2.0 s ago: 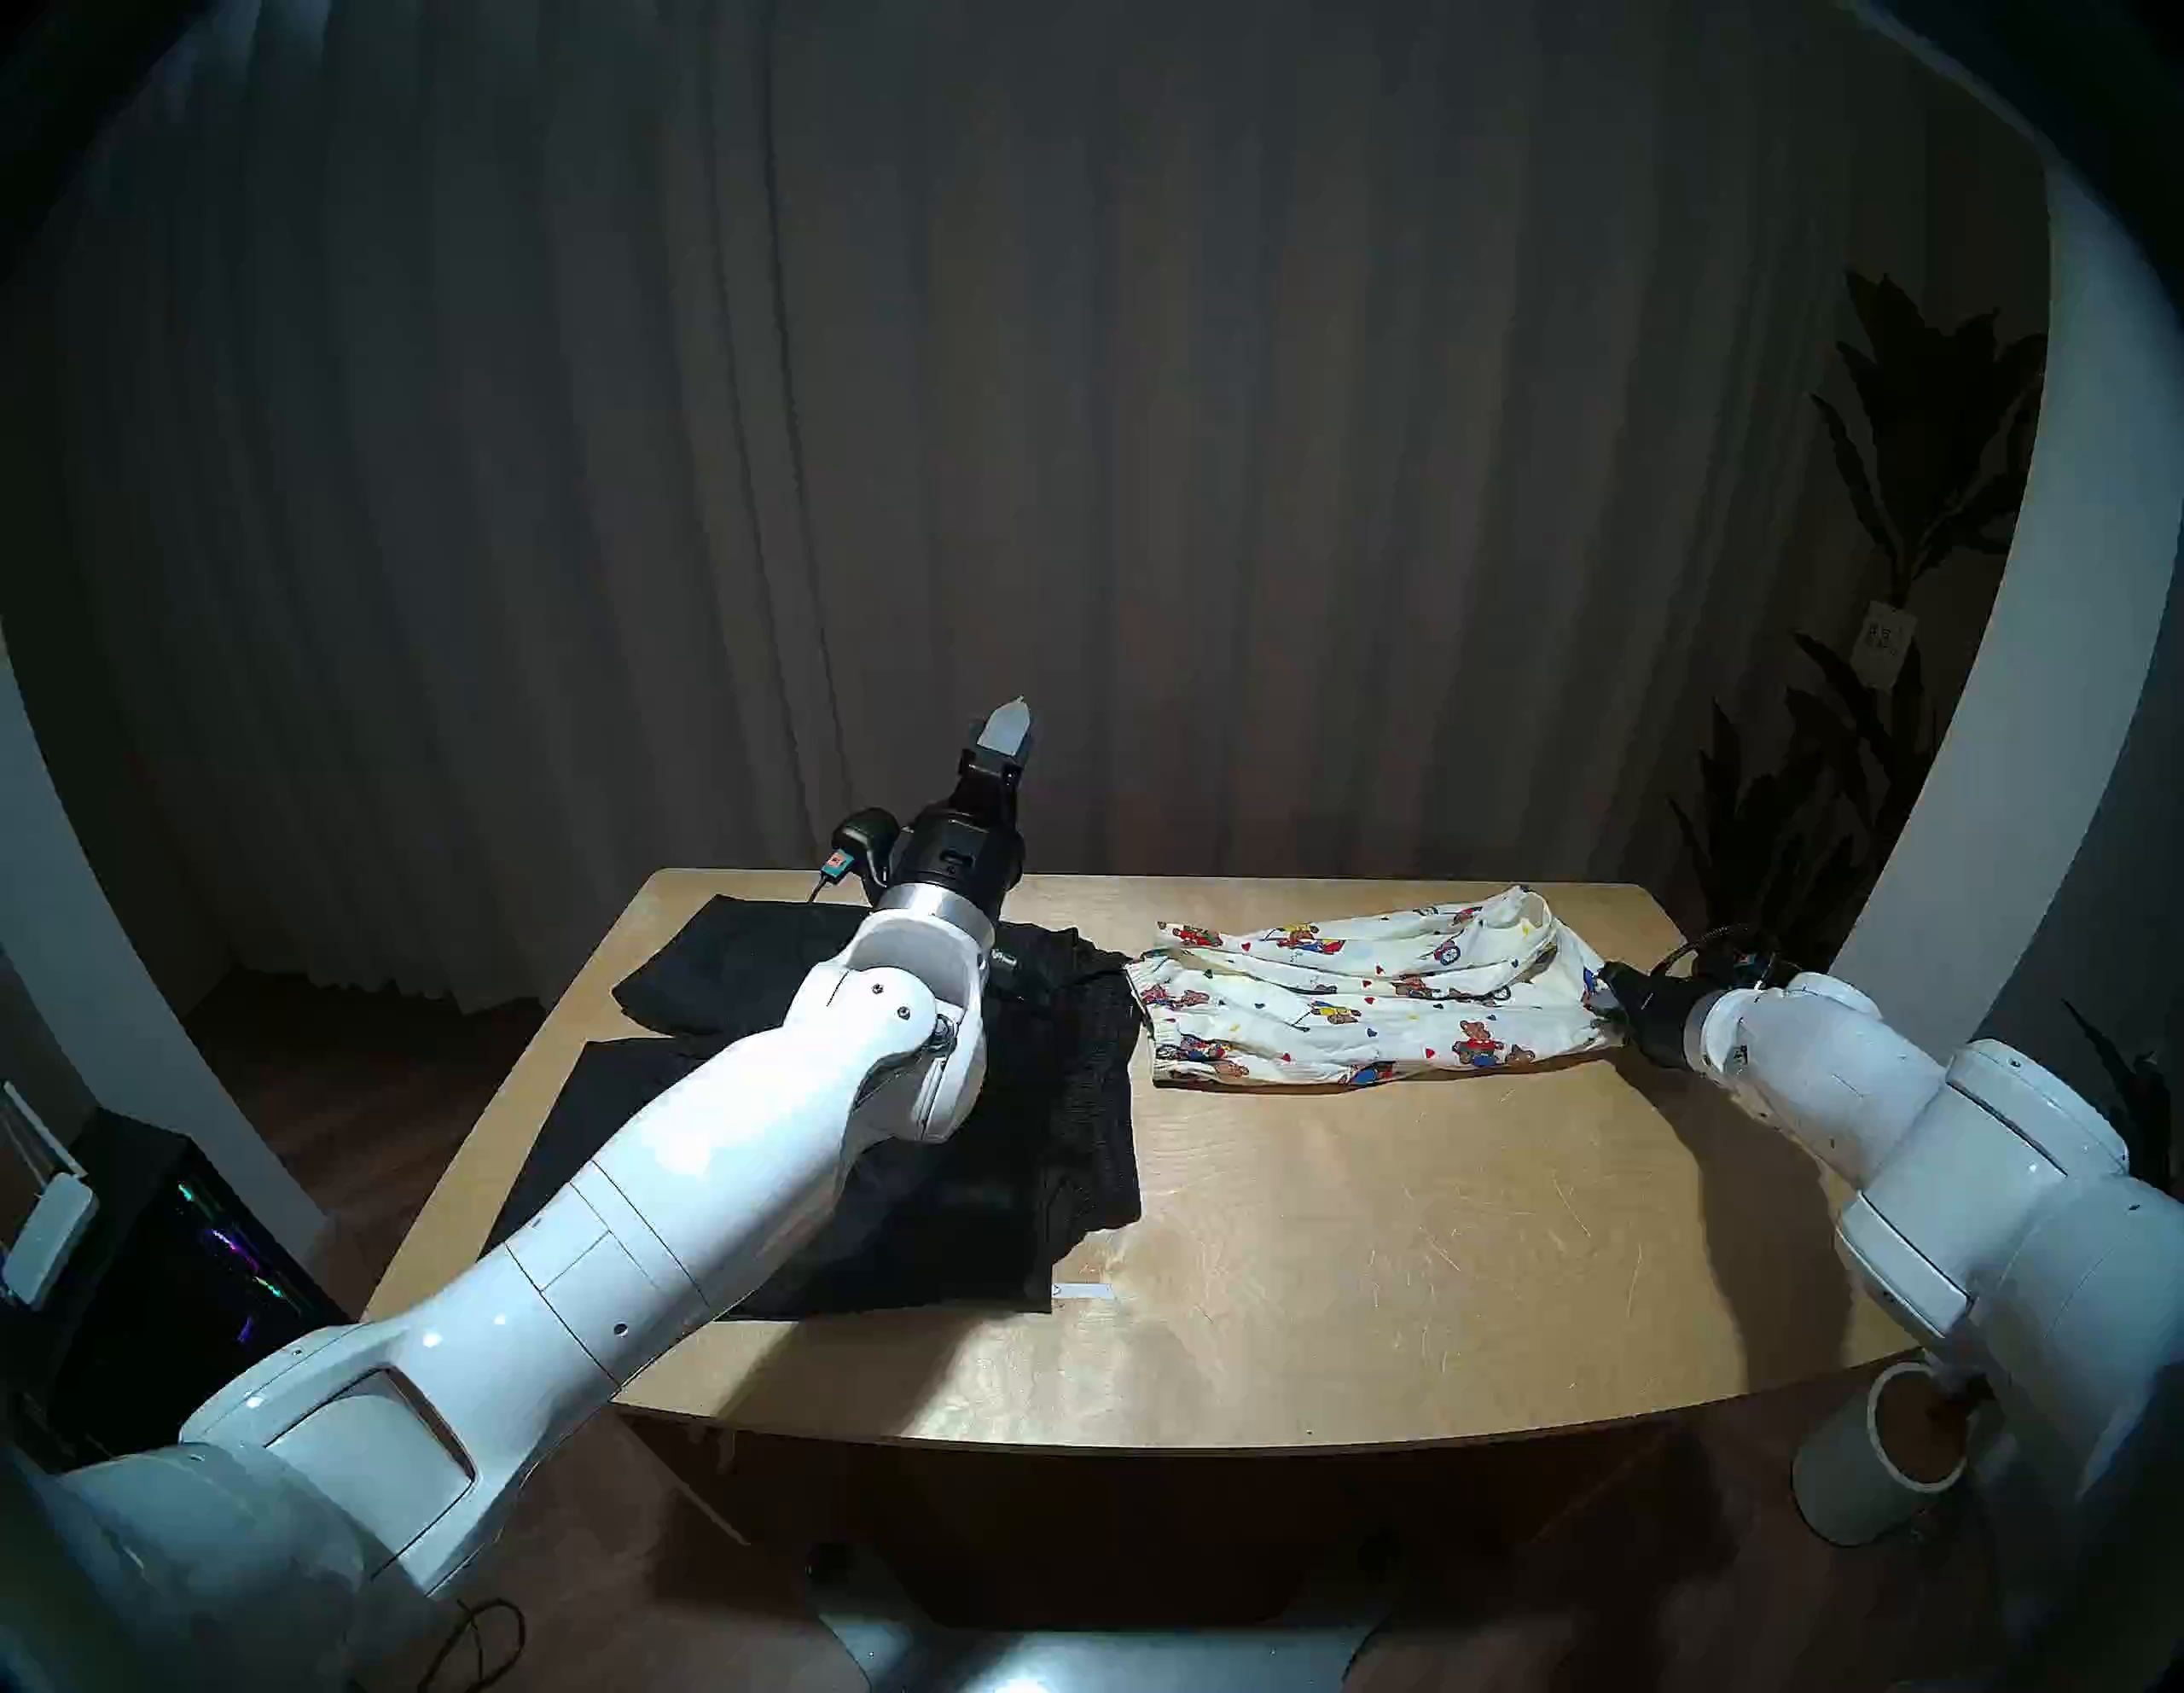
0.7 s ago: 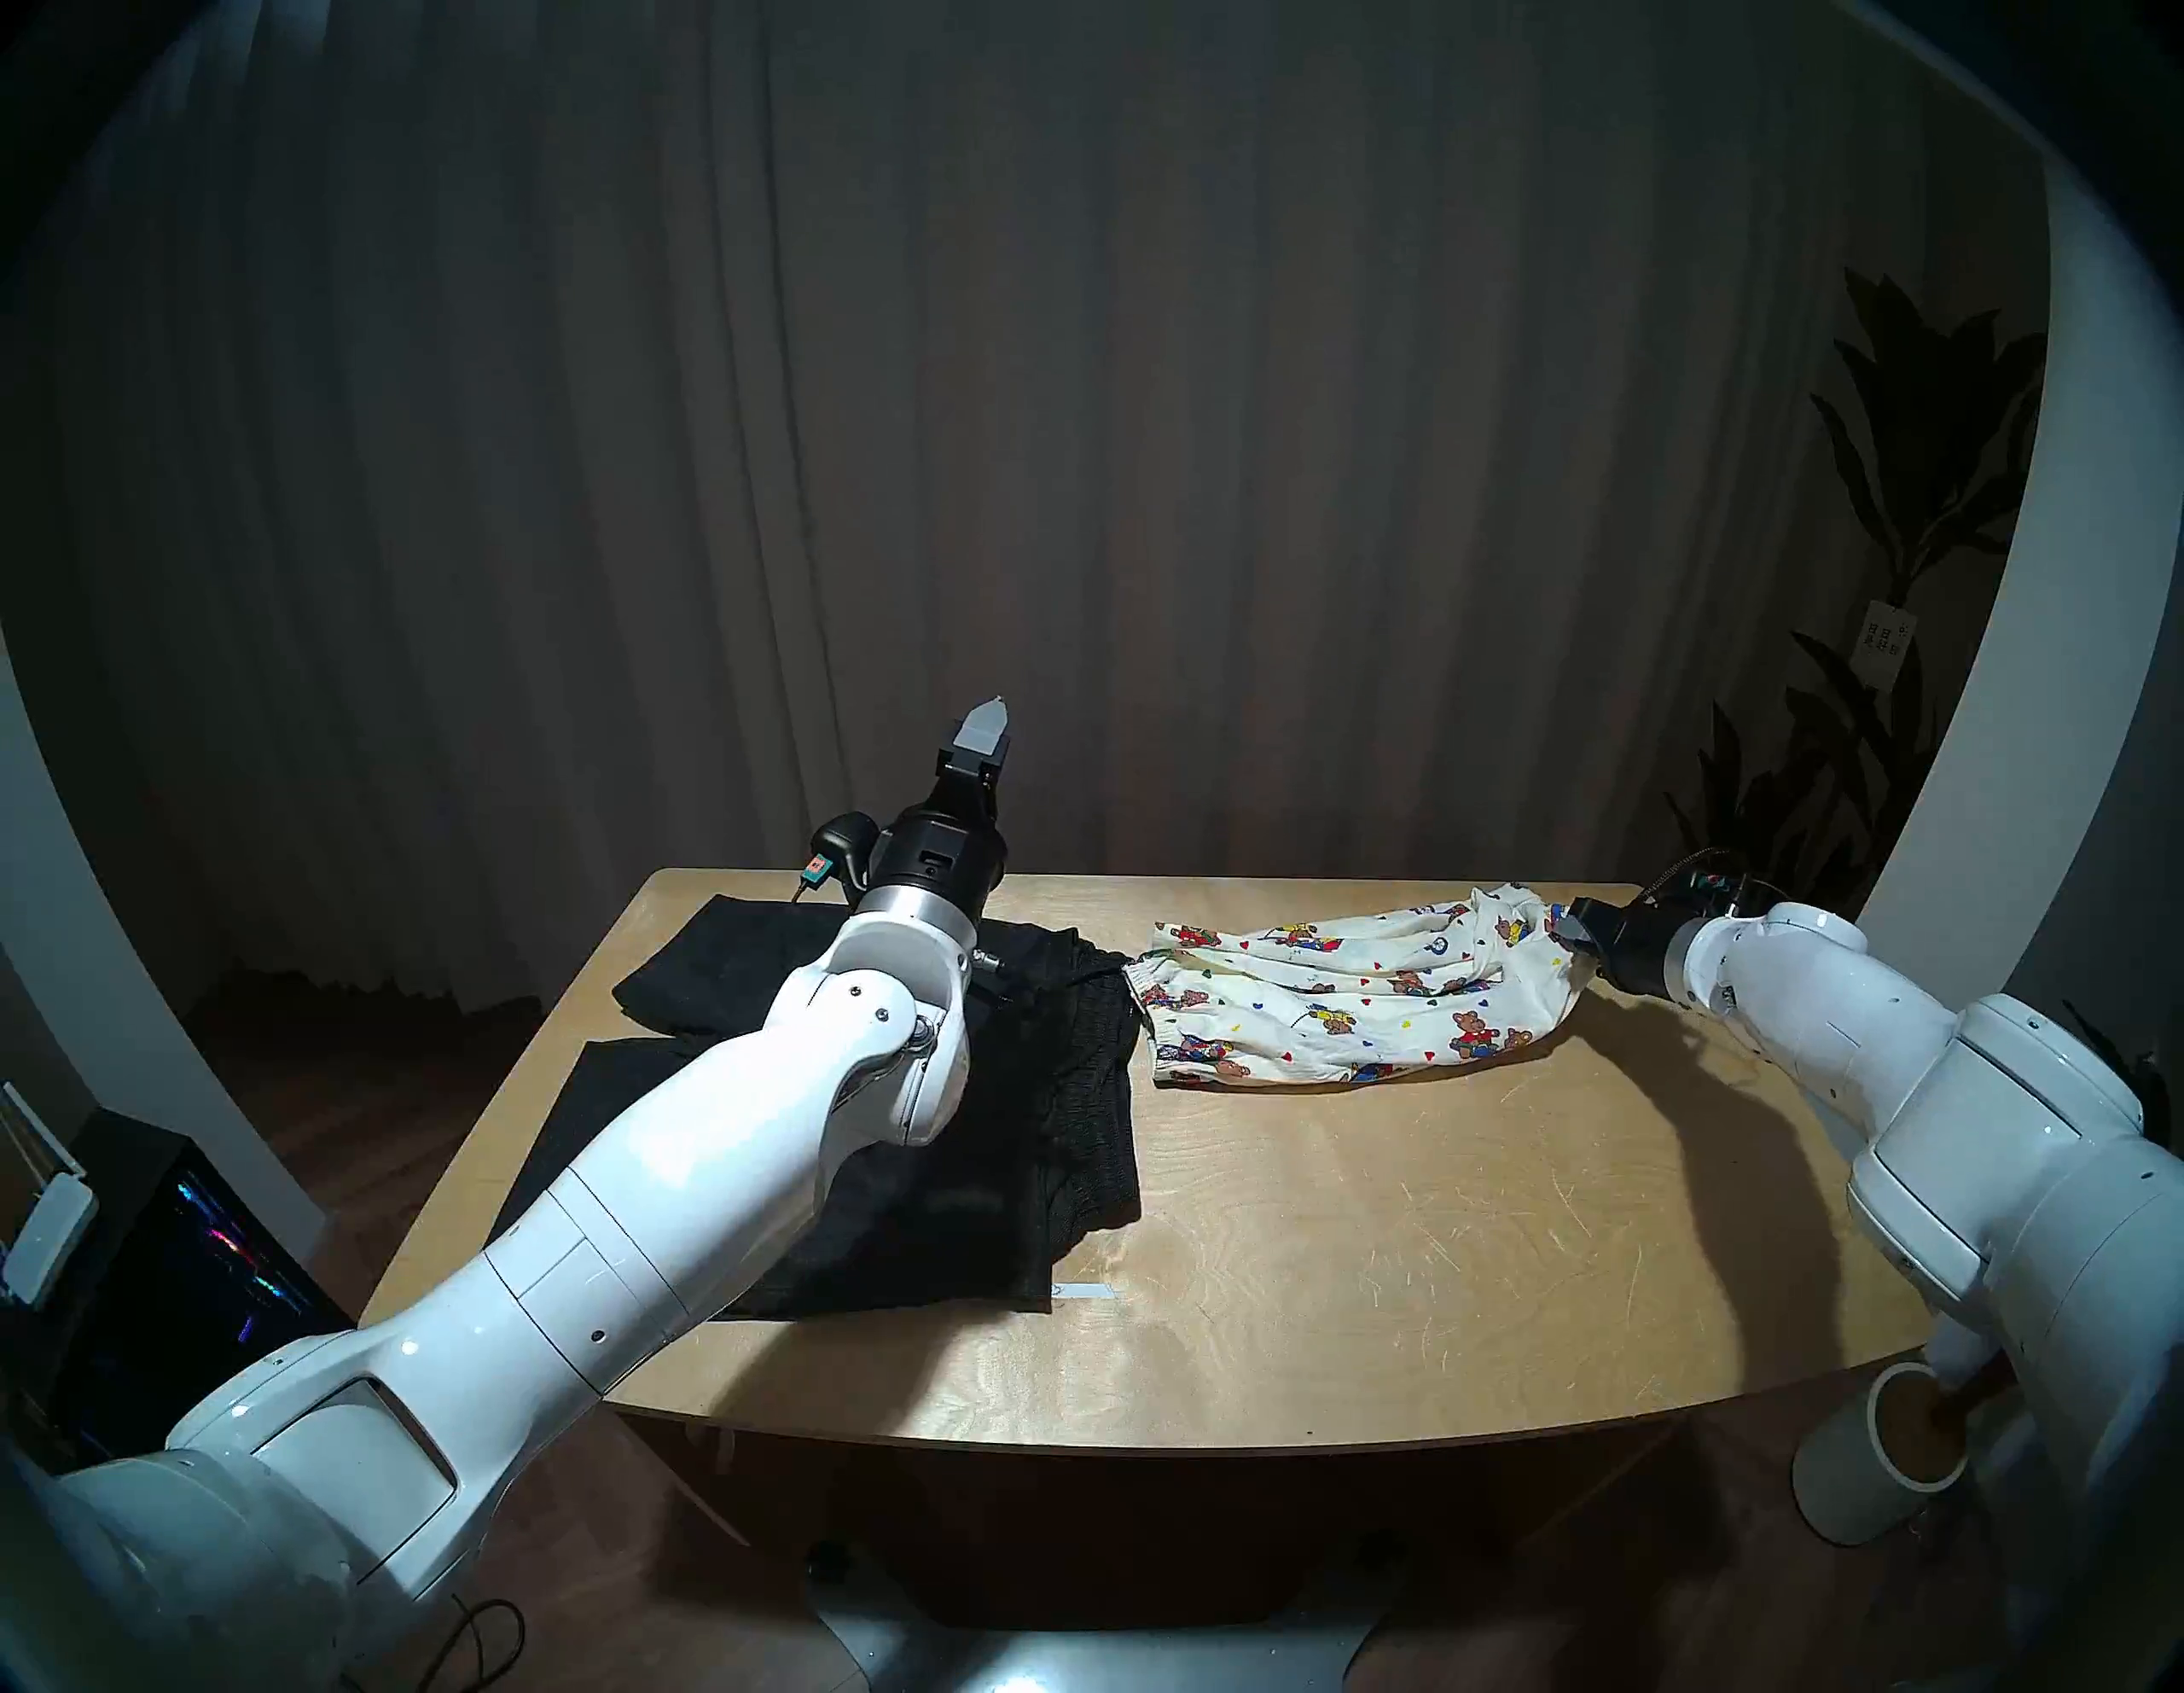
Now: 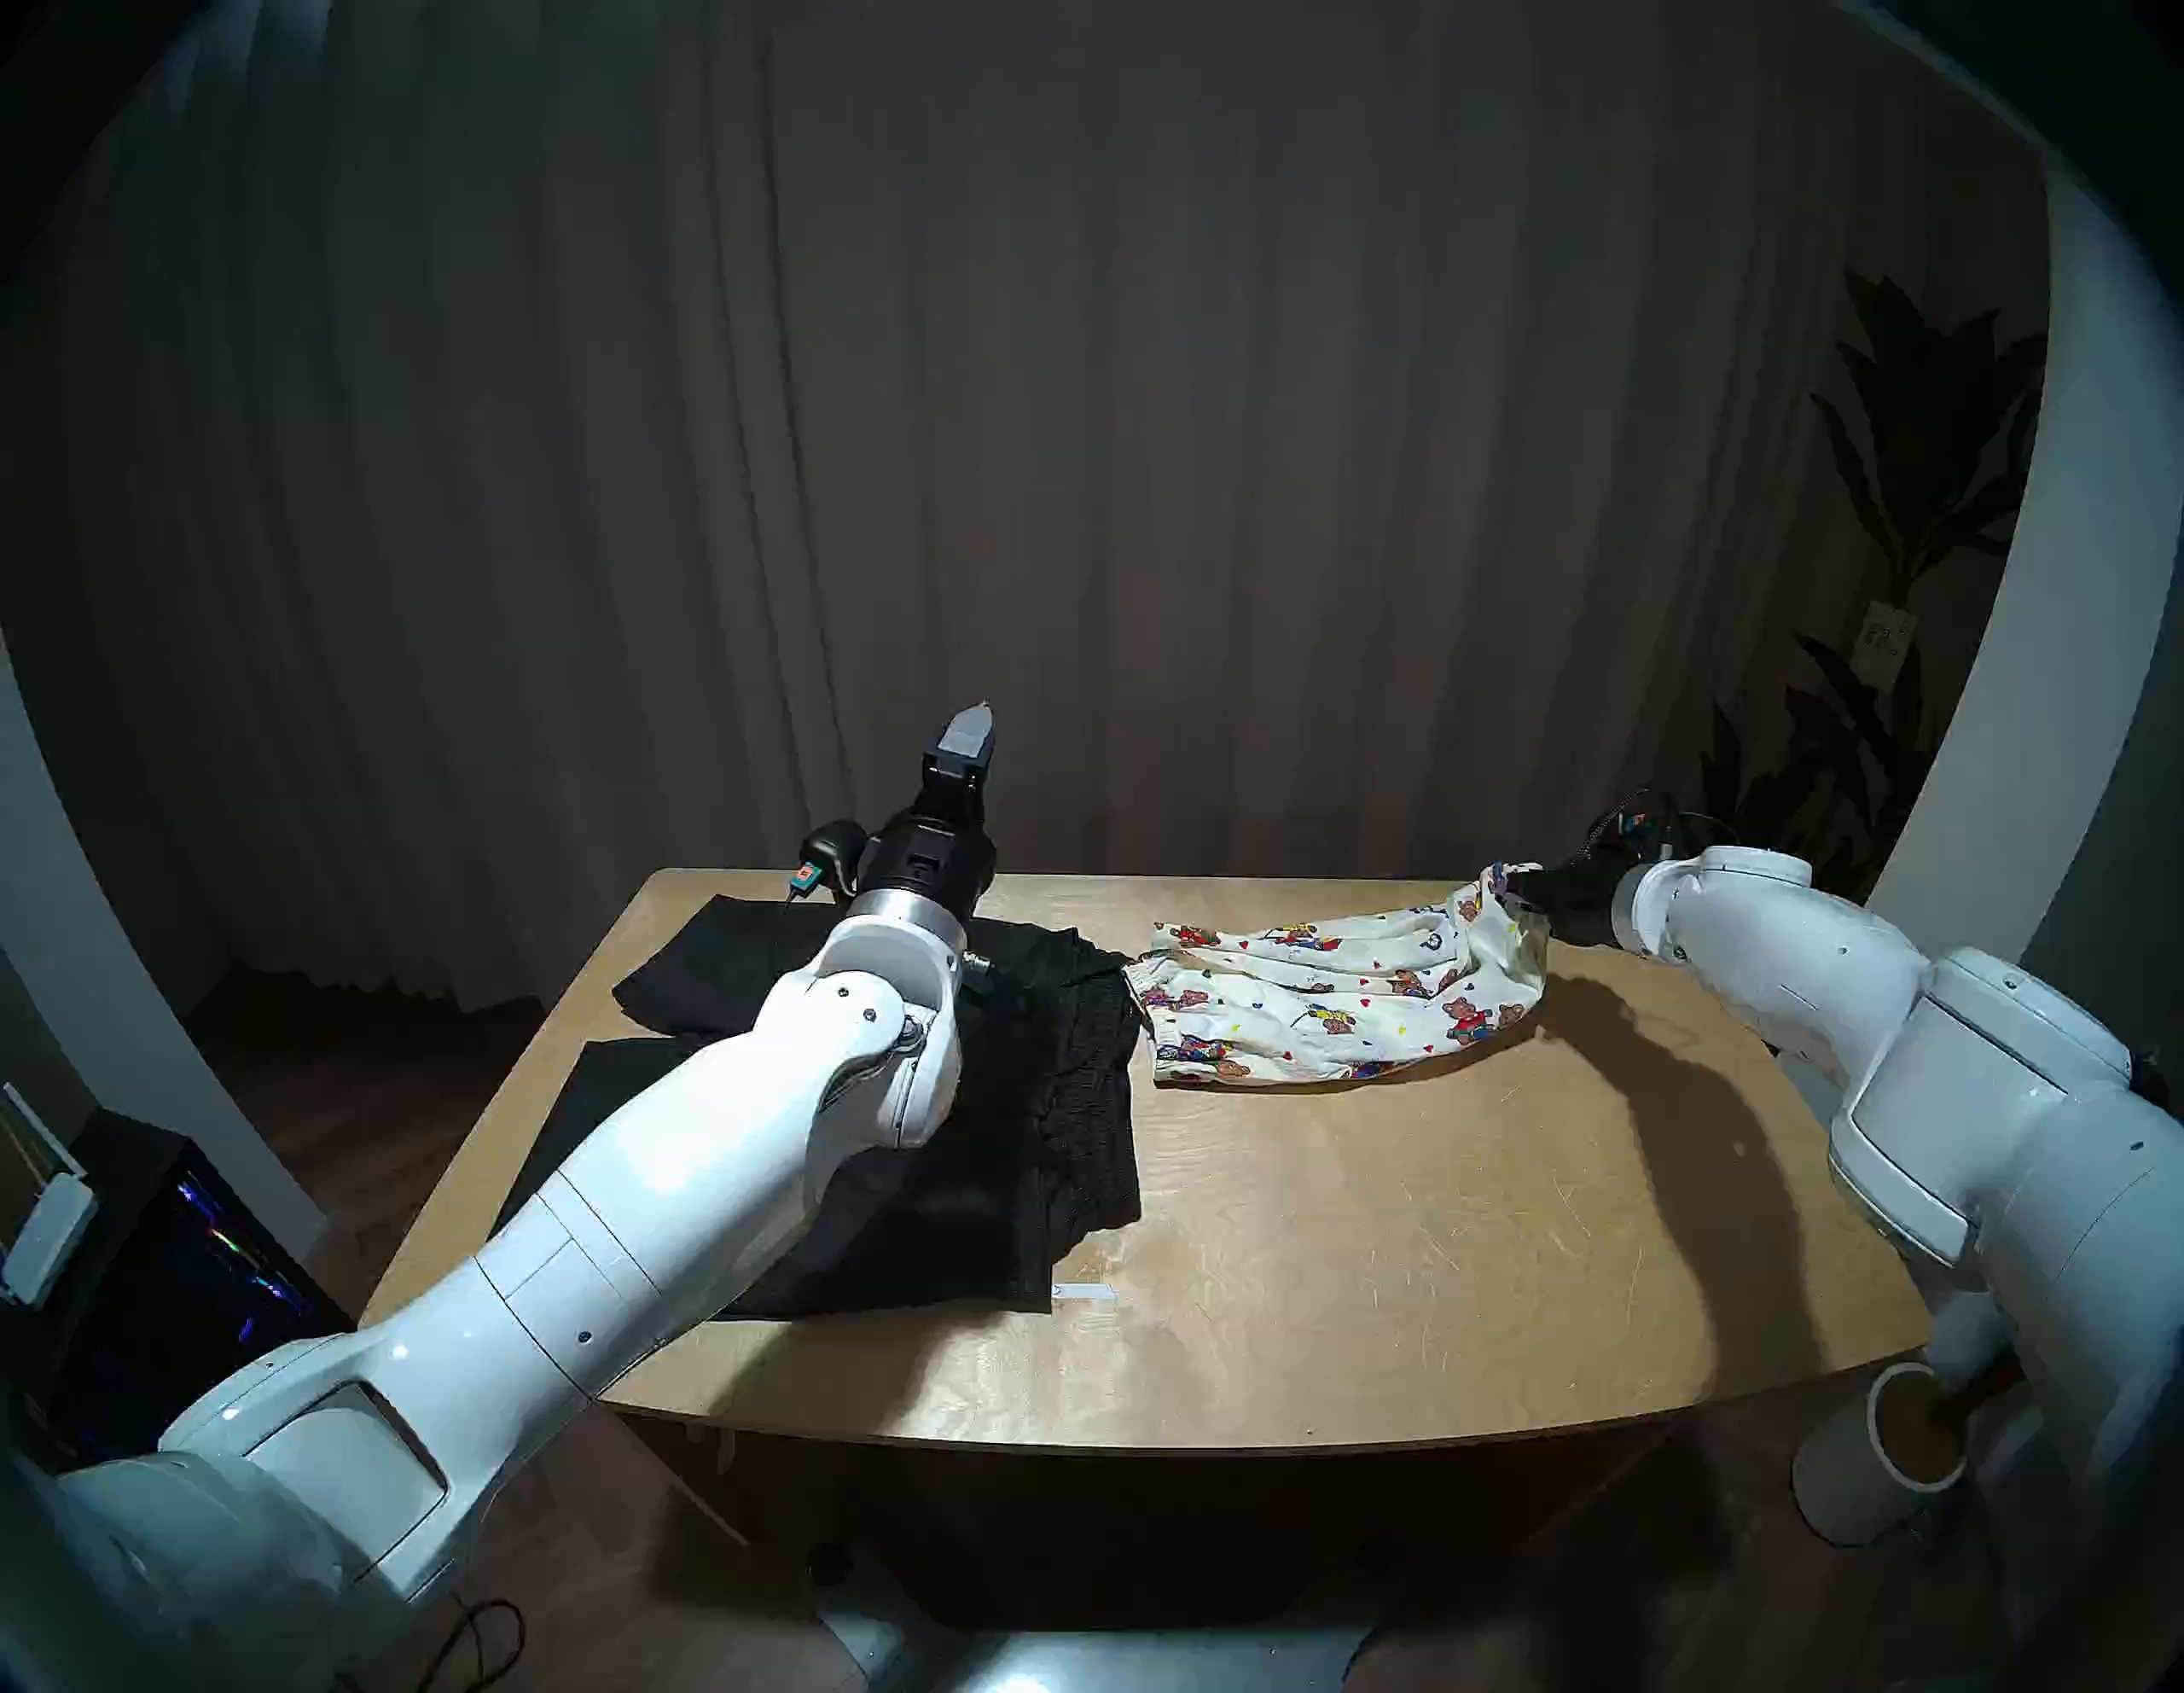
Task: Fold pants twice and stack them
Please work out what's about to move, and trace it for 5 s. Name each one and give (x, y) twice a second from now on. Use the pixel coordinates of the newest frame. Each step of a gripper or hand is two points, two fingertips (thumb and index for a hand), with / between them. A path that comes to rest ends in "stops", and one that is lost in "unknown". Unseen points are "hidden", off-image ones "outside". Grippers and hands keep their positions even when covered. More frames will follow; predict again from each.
white cartoon-print pants: (1348, 987) (1341, 987) (1324, 984) (1310, 989) (1296, 990) (1281, 994) (1270, 997) stops
robot's left gripper: (978, 791)/(989, 714) (965, 791)/(974, 712) (955, 786)/(962, 707) (935, 782)/(941, 702) (911, 780)/(915, 700) (882, 789)/(884, 709) (864, 791)/(863, 711) (869, 790)/(866, 710) (864, 792)/(860, 713) (865, 791)/(860, 711) (830, 787)/(821, 707)
robot's right gripper: (1502, 890)/(1500, 889) (1459, 882)/(1457, 882) (1404, 887)/(1402, 887) (1357, 894)/(1356, 895) (1314, 900)/(1313, 900) (1268, 902)/(1267, 902) (1239, 906)/(1238, 907) (1208, 910)/(1207, 910) (1194, 938)/(1193, 938) (1195, 985)/(1194, 986) (1170, 992)/(1168, 993)

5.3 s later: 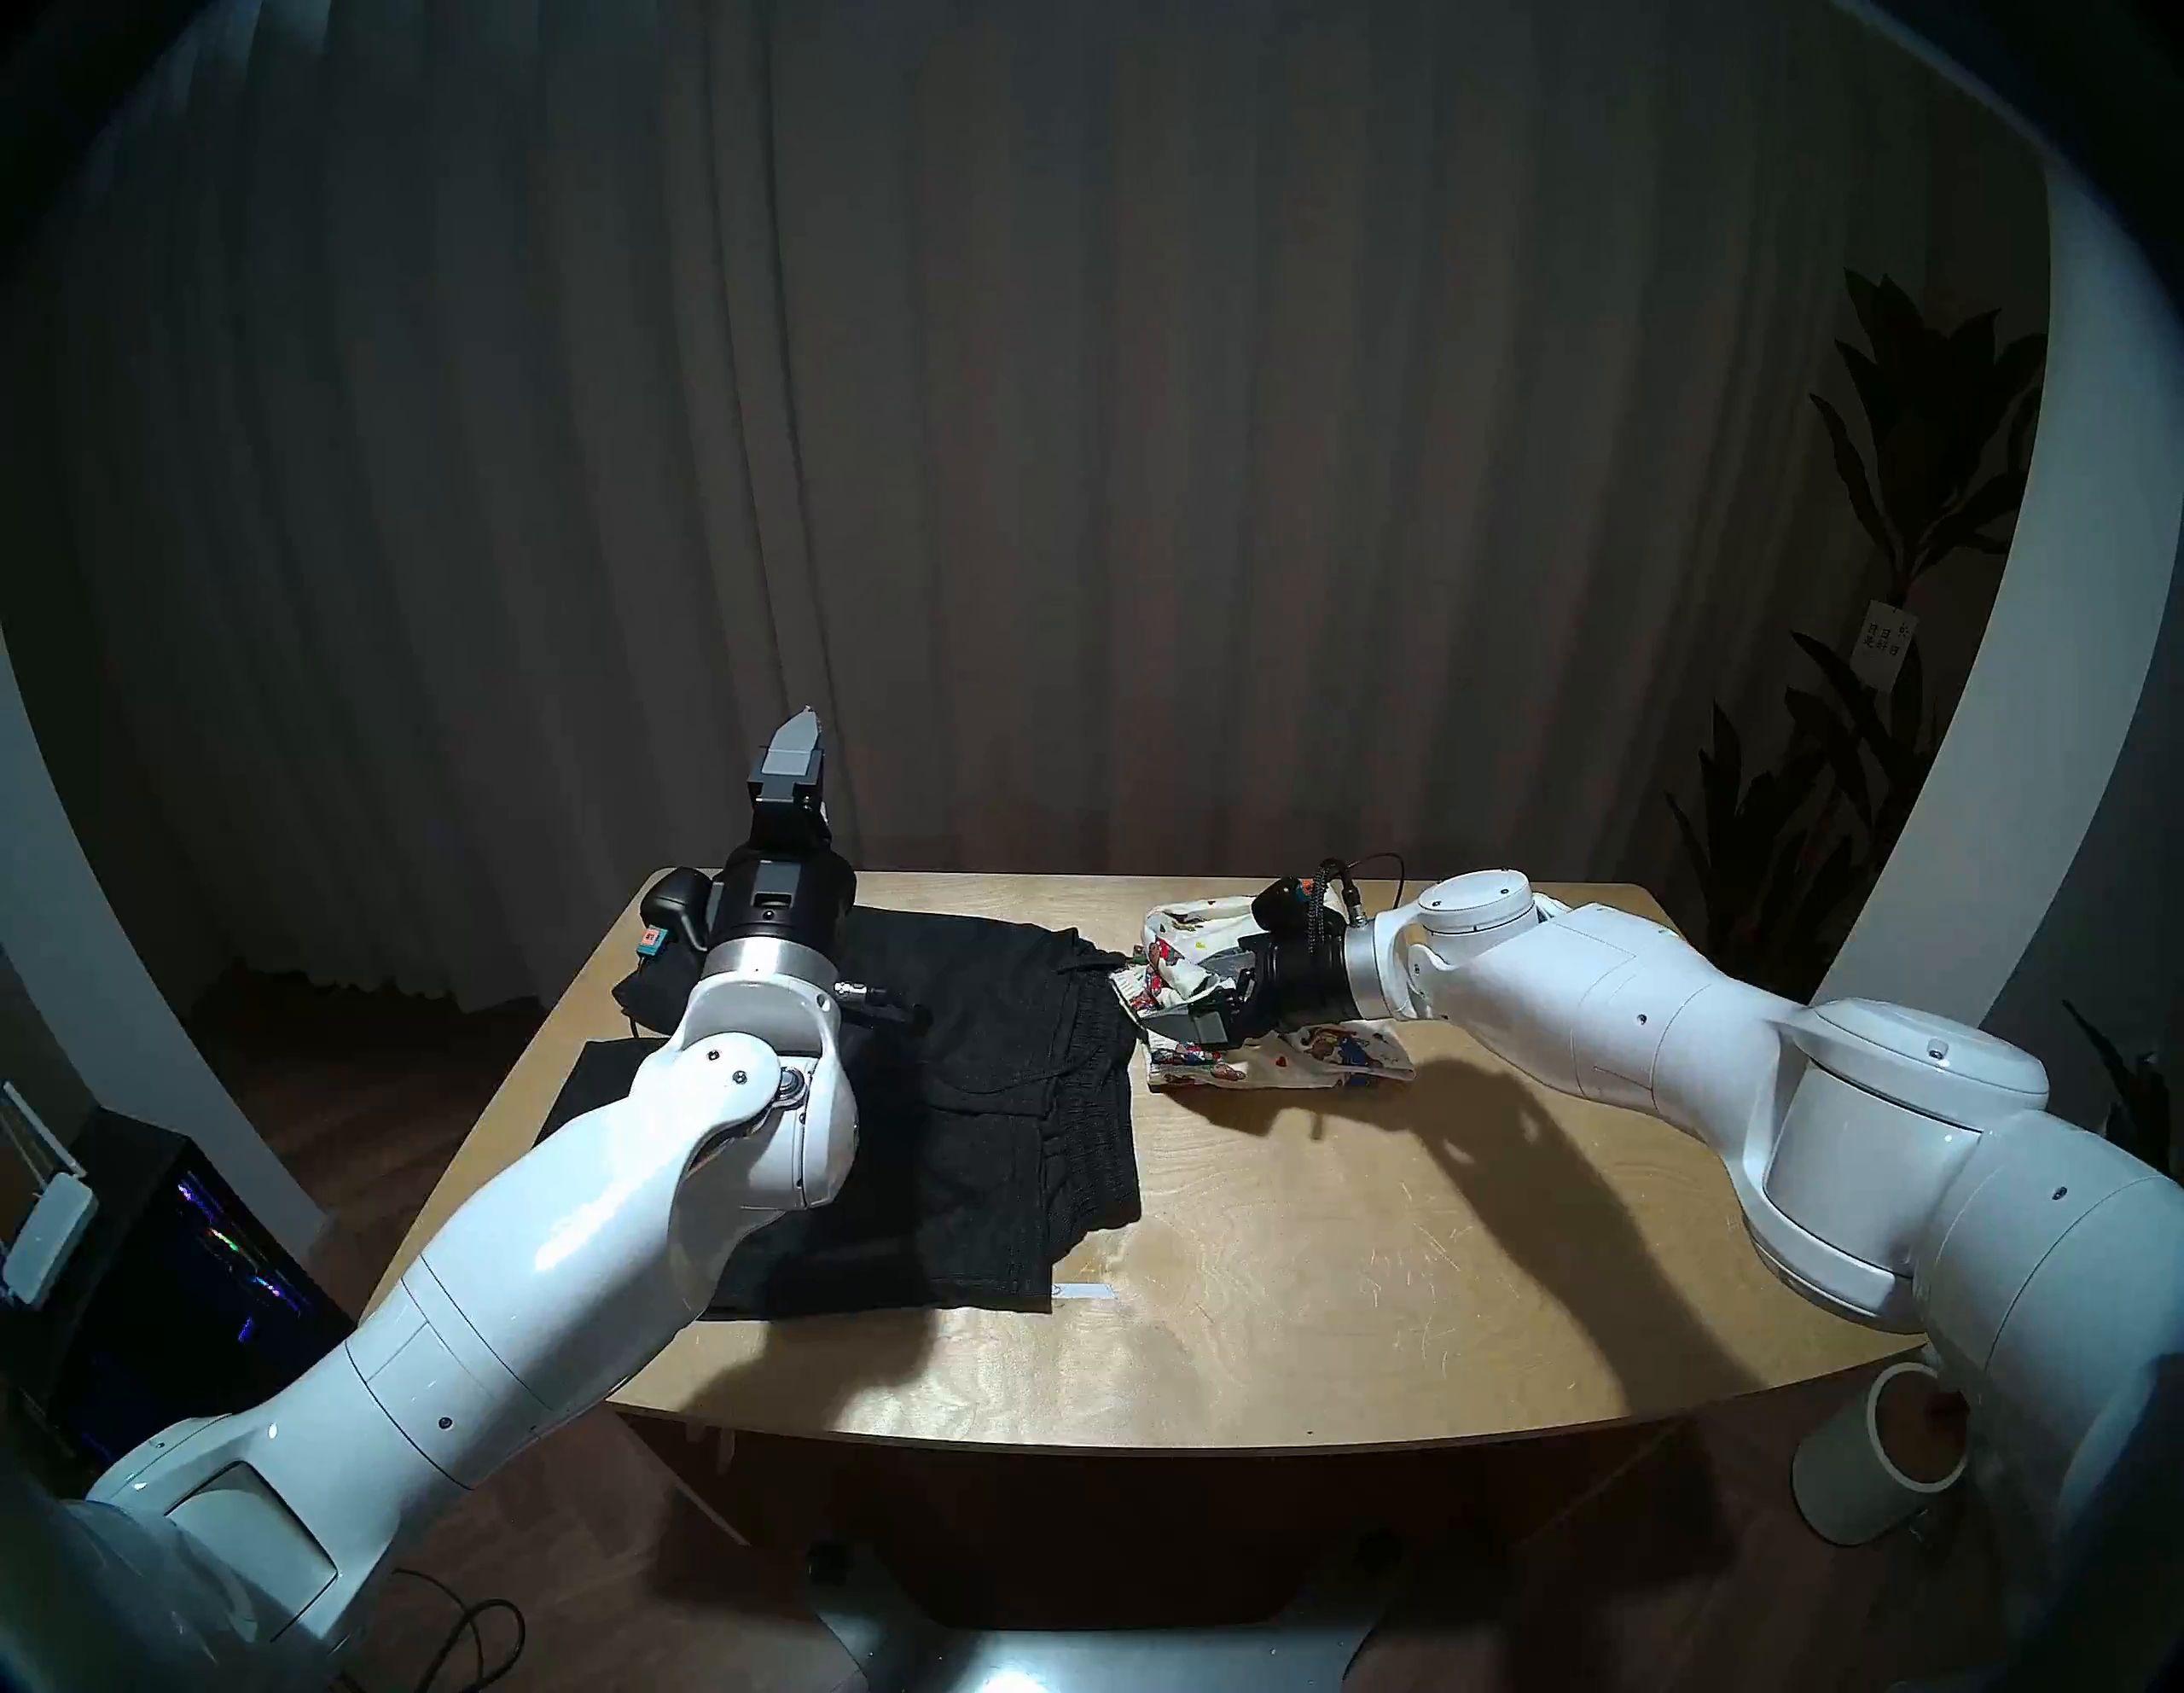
robot's left gripper: (824, 799)/(813, 719) (820, 804)/(808, 724) (815, 808)/(802, 728) (823, 807)/(813, 728) (824, 806)/(814, 726) (830, 809)/(823, 731) (894, 833)/(884, 752) (960, 840)/(938, 754) (977, 831)/(945, 742) (904, 848)/(865, 760) (810, 908)/(765, 818)
robot's right gripper: (1174, 982)/(1143, 1019) (1178, 1031)/(1151, 1074) (1187, 1048)/(1158, 1096) (1196, 998)/(1158, 1037) (1142, 1026)/(1109, 1069) (1182, 929)/(1142, 946) (1320, 924)/(1286, 894) (1388, 928)/(1365, 874) (1384, 983)/(1371, 911) (1363, 1011)/(1356, 924) (1353, 1063)/(1347, 961)

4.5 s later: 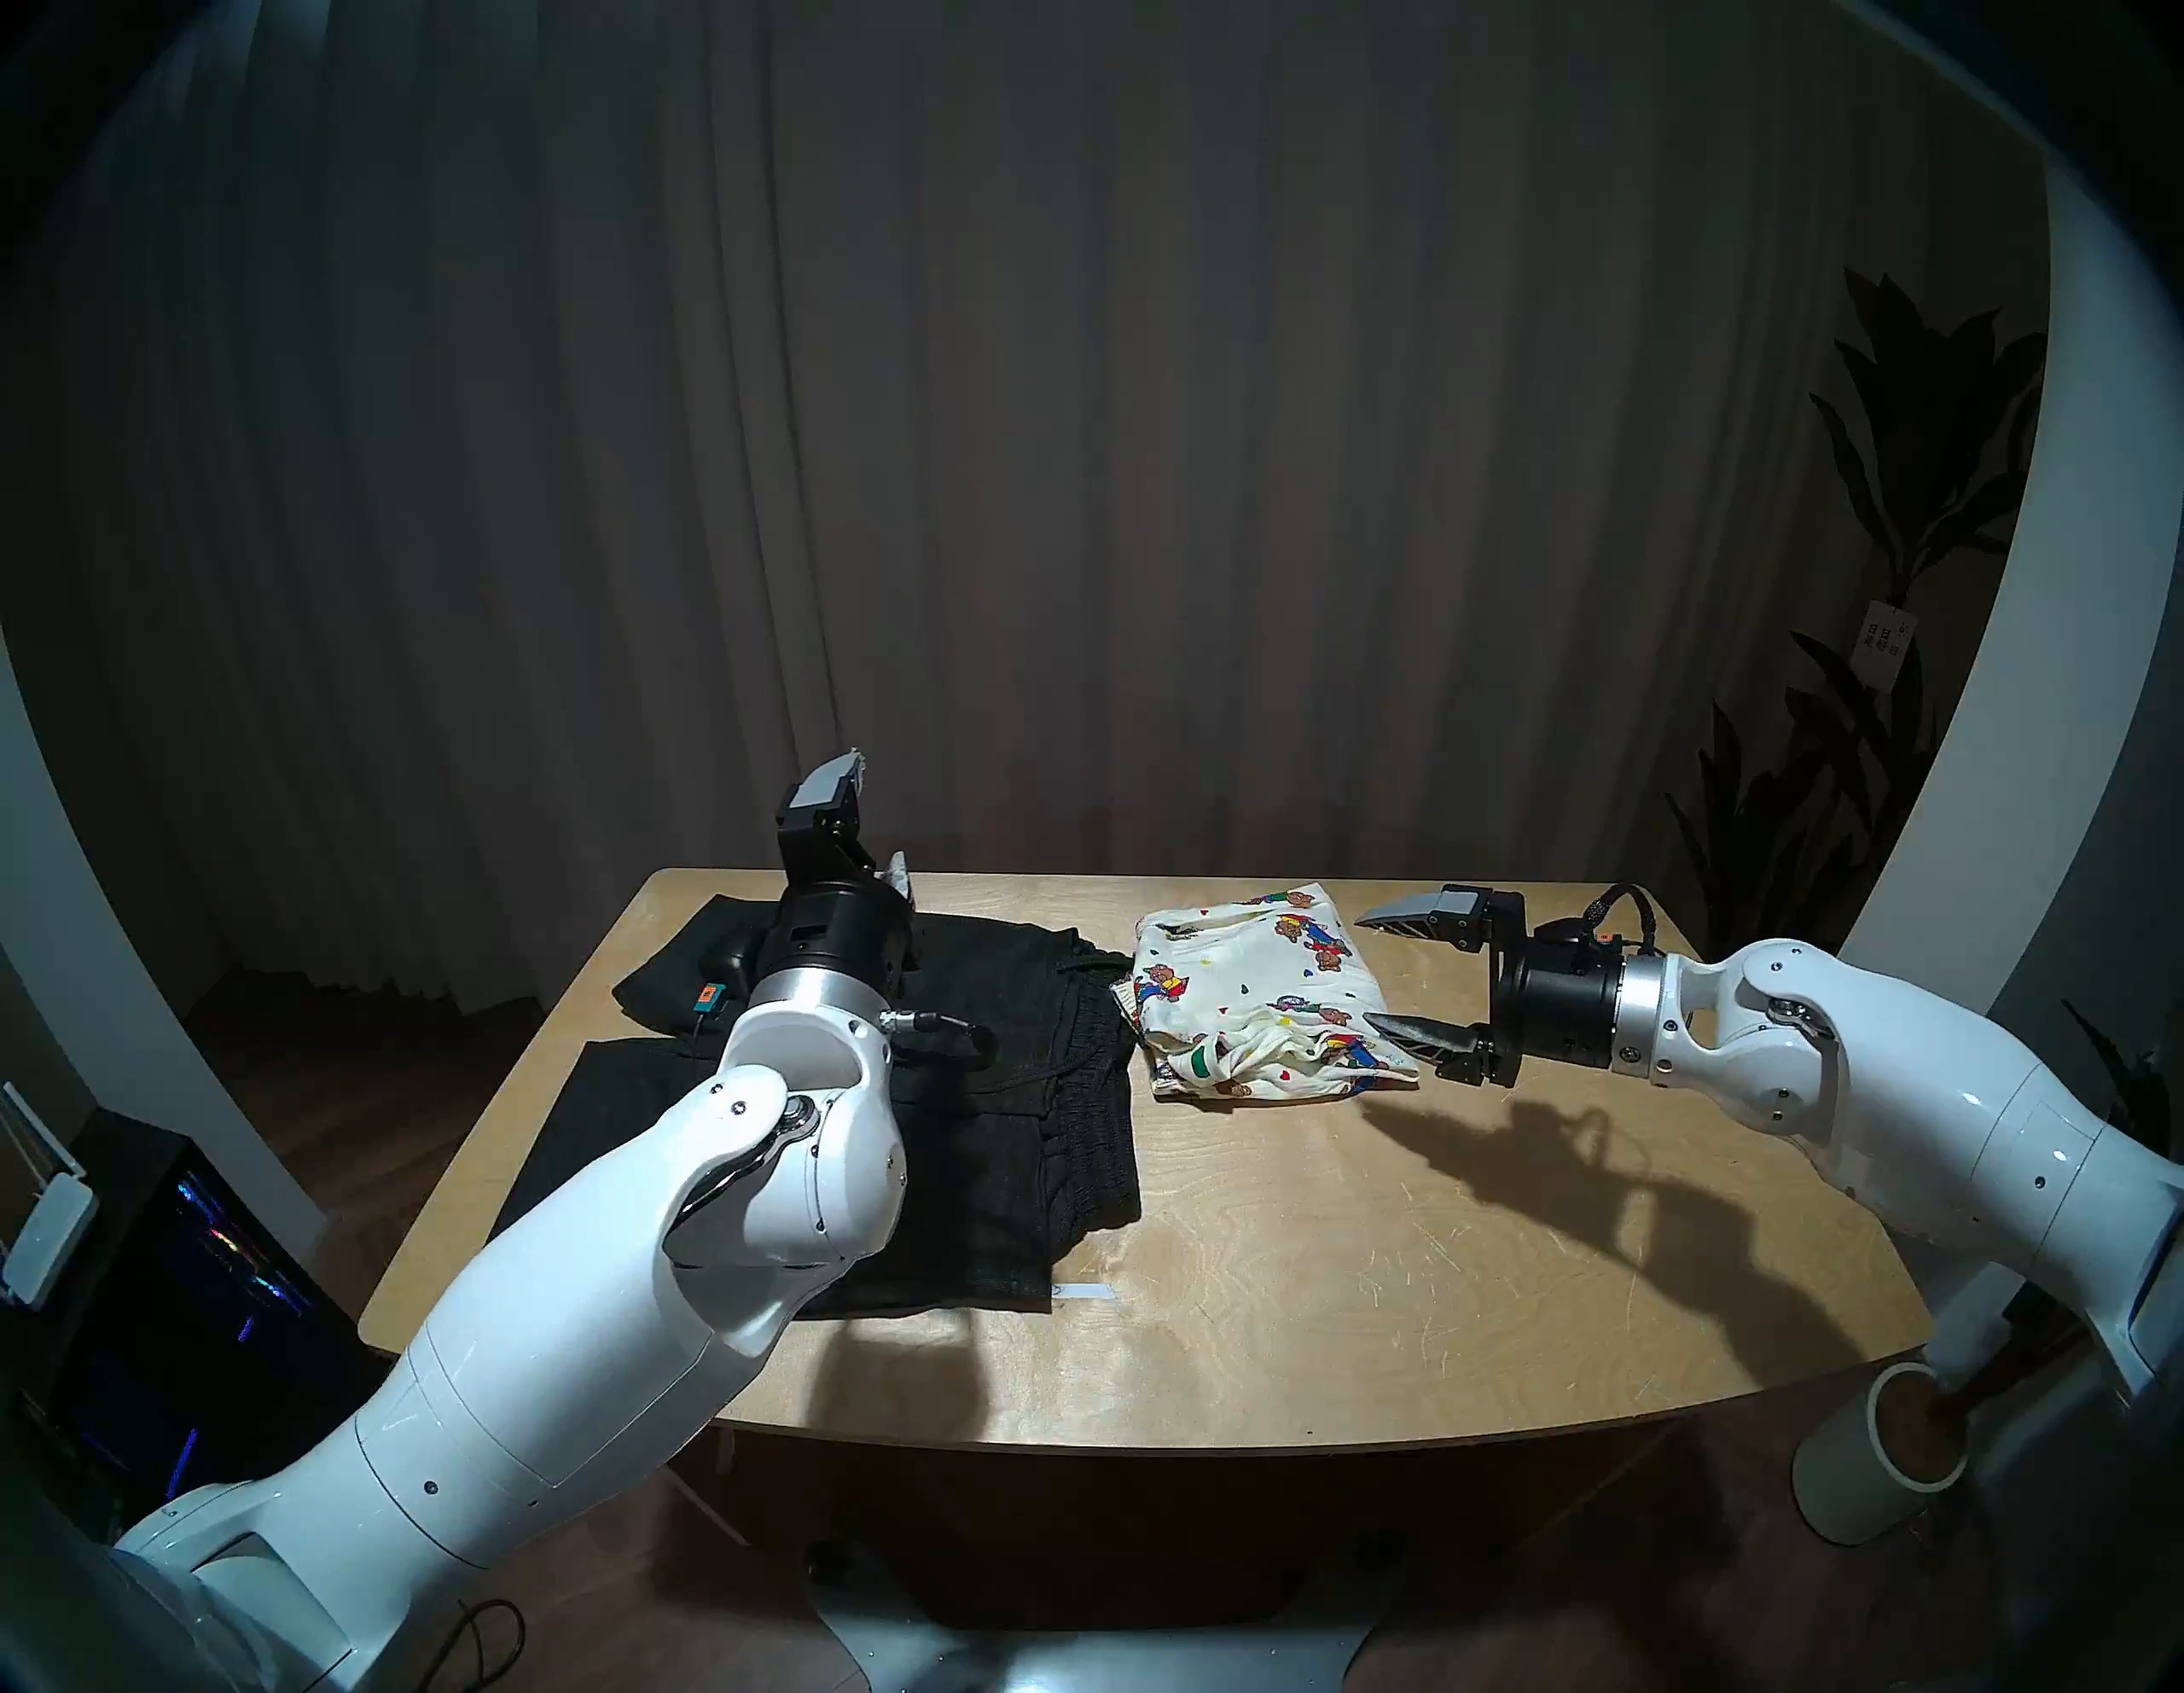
robot's left gripper: (904, 848)/(865, 760) (810, 908)/(765, 818) (758, 979)/(725, 881) (702, 1044)/(685, 937) (692, 1099)/(690, 988) (758, 1140)/(770, 1038) (754, 1102)/(759, 1008) (756, 1094)/(739, 1003) (762, 1148)/(751, 1053) (749, 1082)/(718, 976) (711, 1167)/(674, 1062)
robot's right gripper: (1363, 1011)/(1356, 924) (1353, 1063)/(1347, 961) (1275, 1136)/(1267, 1024) (1216, 1183)/(1201, 1072) (1189, 1196)/(1167, 1094) (1192, 1186)/(1169, 1086) (1191, 1181)/(1167, 1083) (1197, 1171)/(1174, 1075) (1208, 1156)/(1186, 1061) (1201, 1148)/(1185, 1046) (1188, 1188)/(1167, 1085)

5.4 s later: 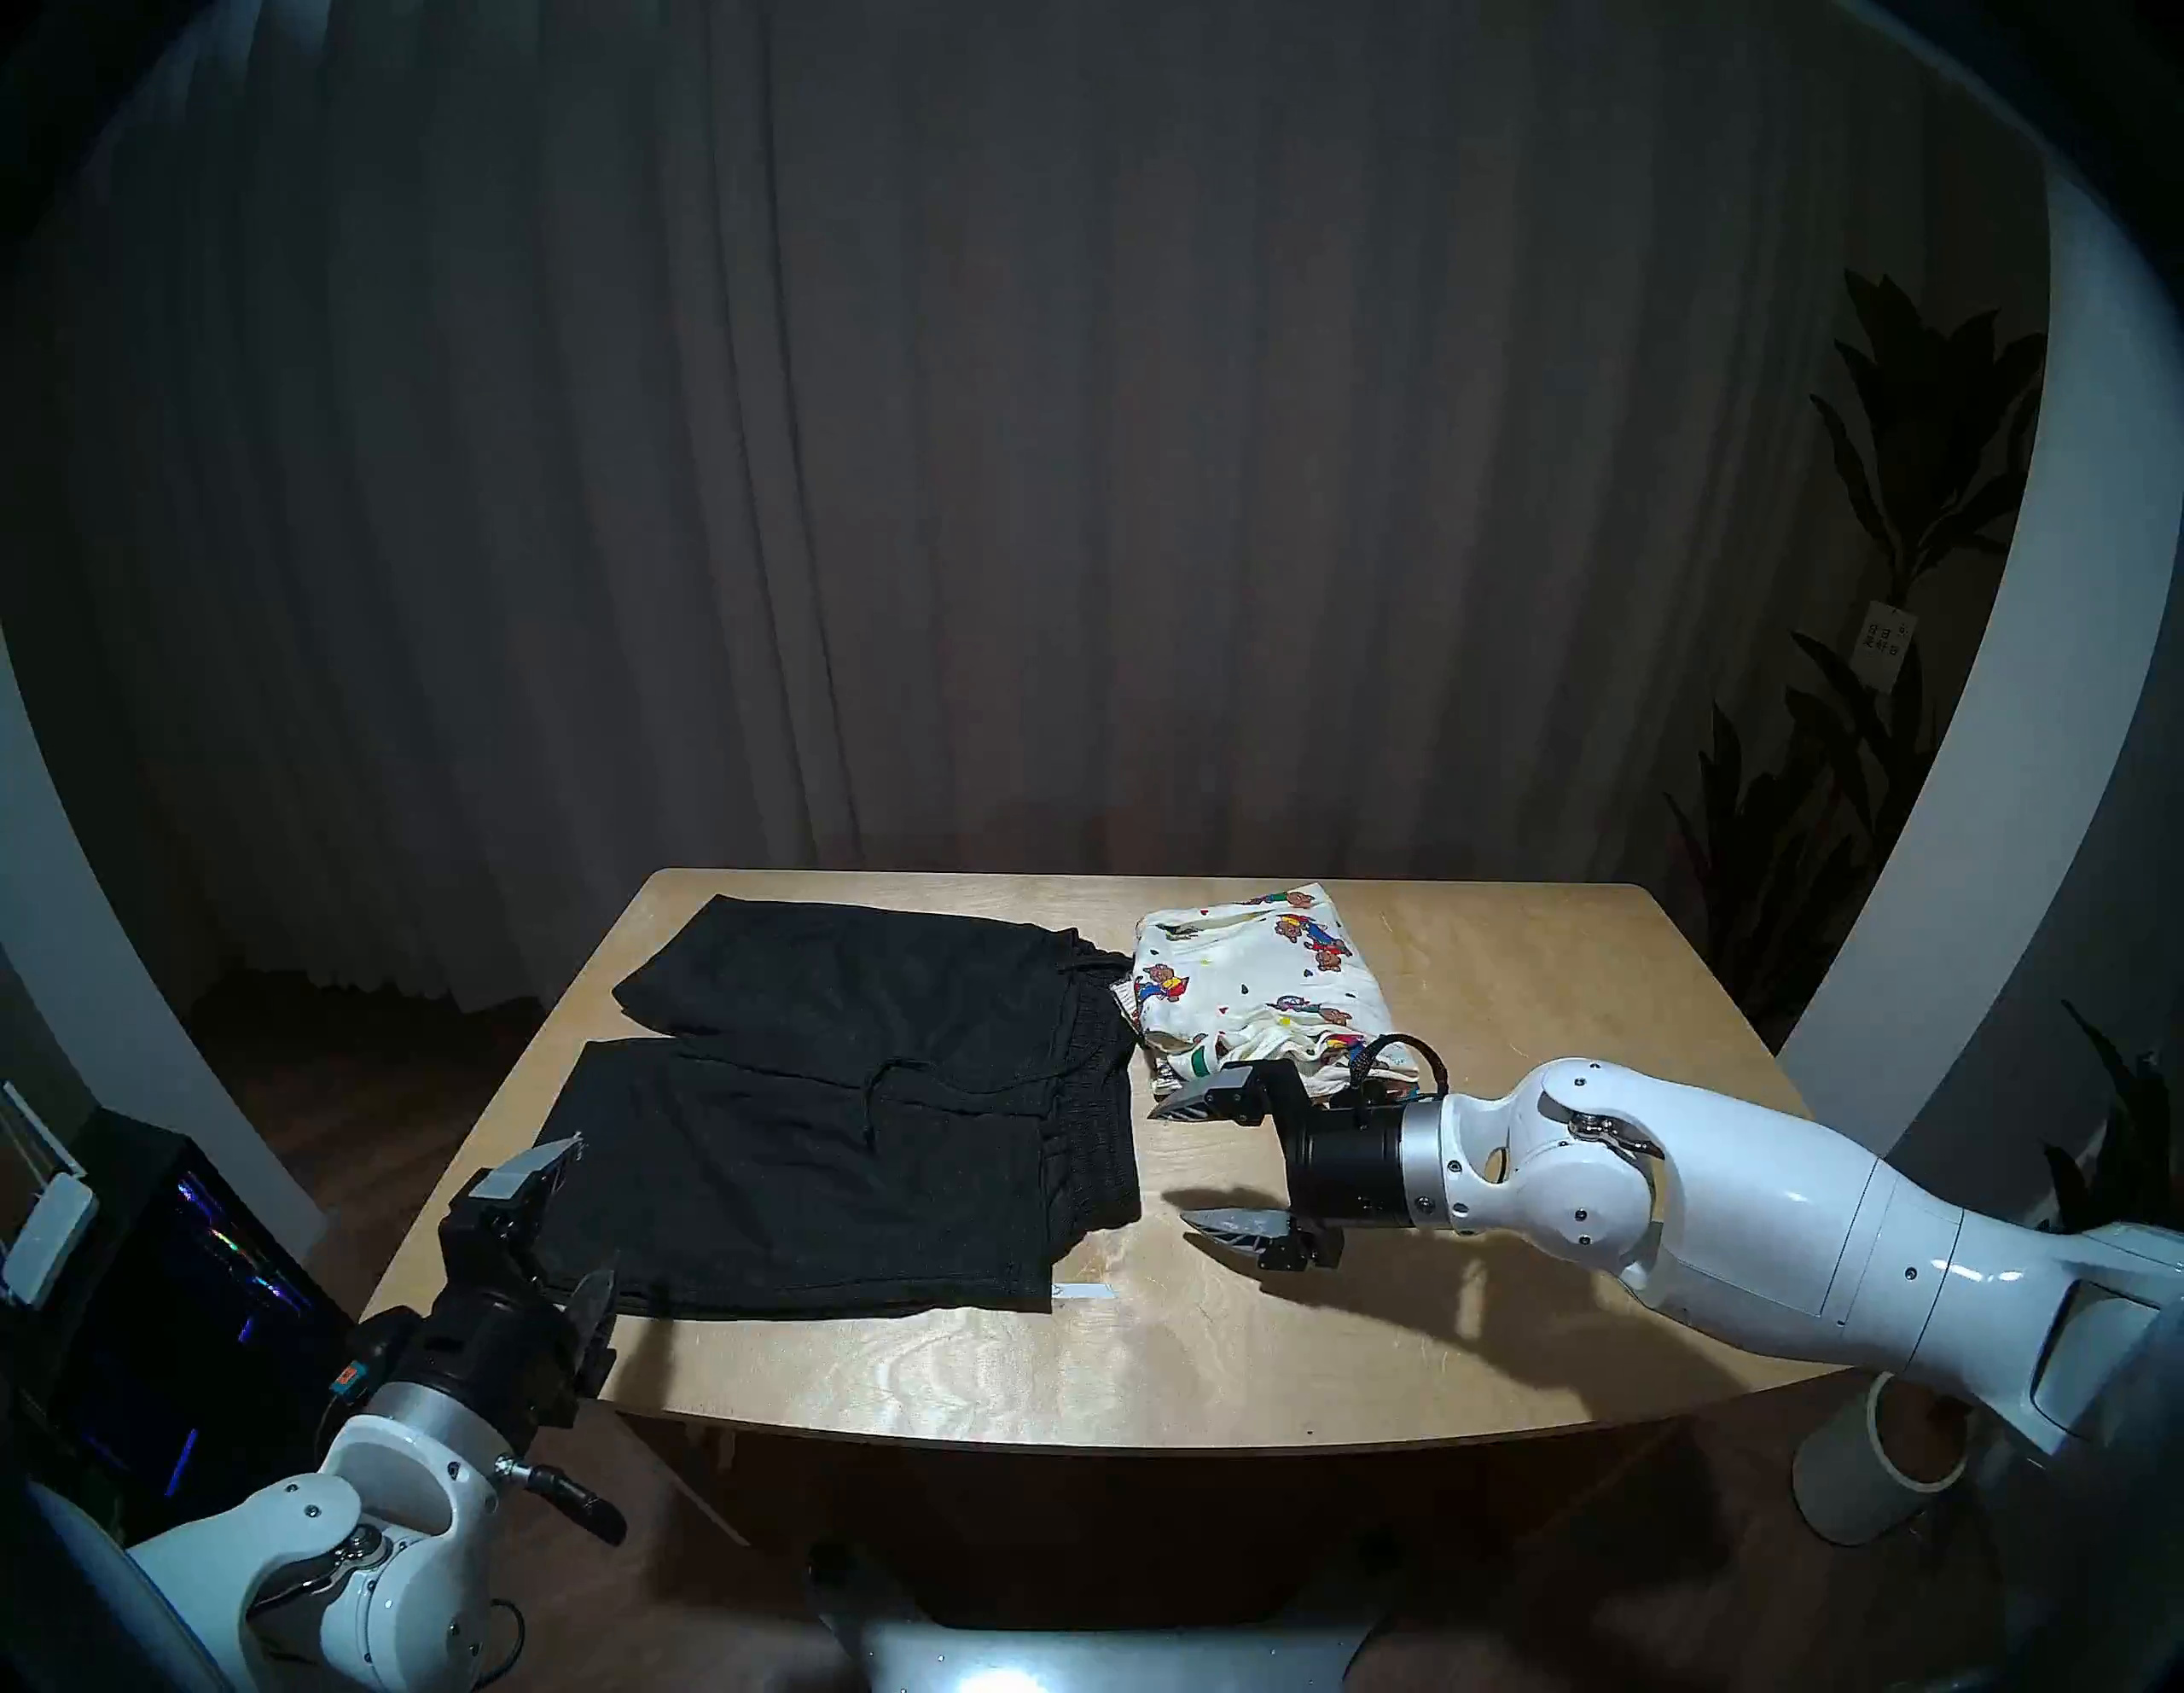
robot's left gripper: (629, 1245)/(595, 1144) (549, 1306)/(512, 1208) (529, 1310)/(487, 1213) (550, 1331)/(509, 1232) (558, 1309)/(526, 1211) (547, 1301)/(520, 1202) (554, 1288)/(529, 1200) (566, 1254)/(541, 1174) (574, 1245)/(553, 1176) (573, 1248)/(554, 1179) (584, 1284)/(569, 1216)
robot's right gripper: (1181, 1210)/(1151, 1116) (1157, 1213)/(1127, 1120) (1137, 1231)/(1111, 1132) (1128, 1239)/(1095, 1146) (1119, 1230)/(1081, 1148) (1099, 1225)/(1063, 1140) (1071, 1227)/(1031, 1148) (1055, 1227)/(1014, 1150) (1037, 1227)/(998, 1161) (1027, 1229)/(987, 1165) (1021, 1238)/(979, 1172)

